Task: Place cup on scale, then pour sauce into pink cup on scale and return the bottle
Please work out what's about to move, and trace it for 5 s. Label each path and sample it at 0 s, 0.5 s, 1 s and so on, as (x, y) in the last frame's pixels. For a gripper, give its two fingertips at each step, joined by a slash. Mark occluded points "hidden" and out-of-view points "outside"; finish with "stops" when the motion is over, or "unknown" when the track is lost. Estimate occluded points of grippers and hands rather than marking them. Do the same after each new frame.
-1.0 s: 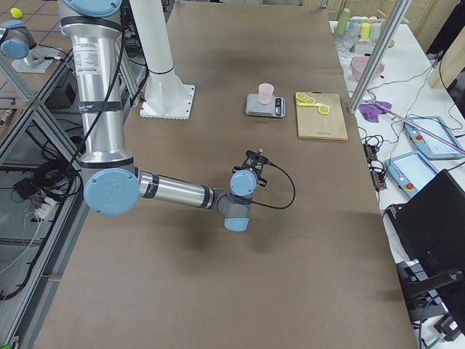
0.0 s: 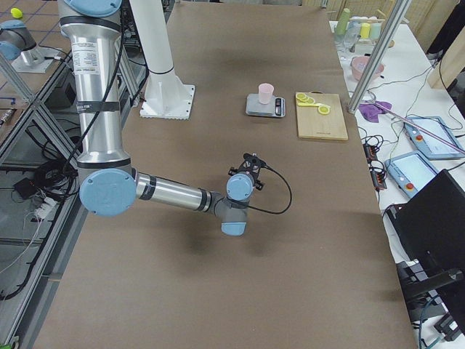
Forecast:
robot's right gripper: (238, 173)/(256, 182) (231, 181)/(249, 191) (225, 192)/(243, 204) (228, 200)/(243, 216) (230, 216)/(239, 239) (236, 237)/(236, 262) (241, 246)/(239, 270) (249, 239)/(246, 262) (255, 228)/(252, 250) (246, 226)/(247, 249) (227, 221)/(229, 246)

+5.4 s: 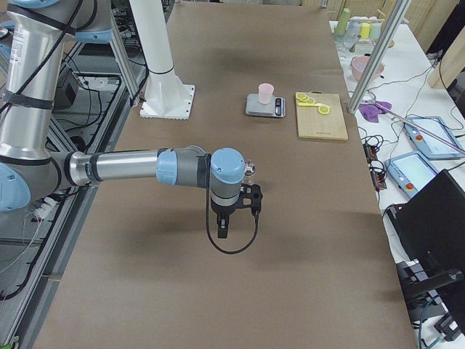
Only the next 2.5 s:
robot's left gripper: outside/(267, 2) outside/(263, 3) outside outside outside outside
robot's right gripper: (223, 210)/(222, 235) (223, 204)/(222, 229) (223, 202)/(222, 227) (228, 198)/(228, 223) (232, 195)/(233, 220) (232, 194)/(233, 219)

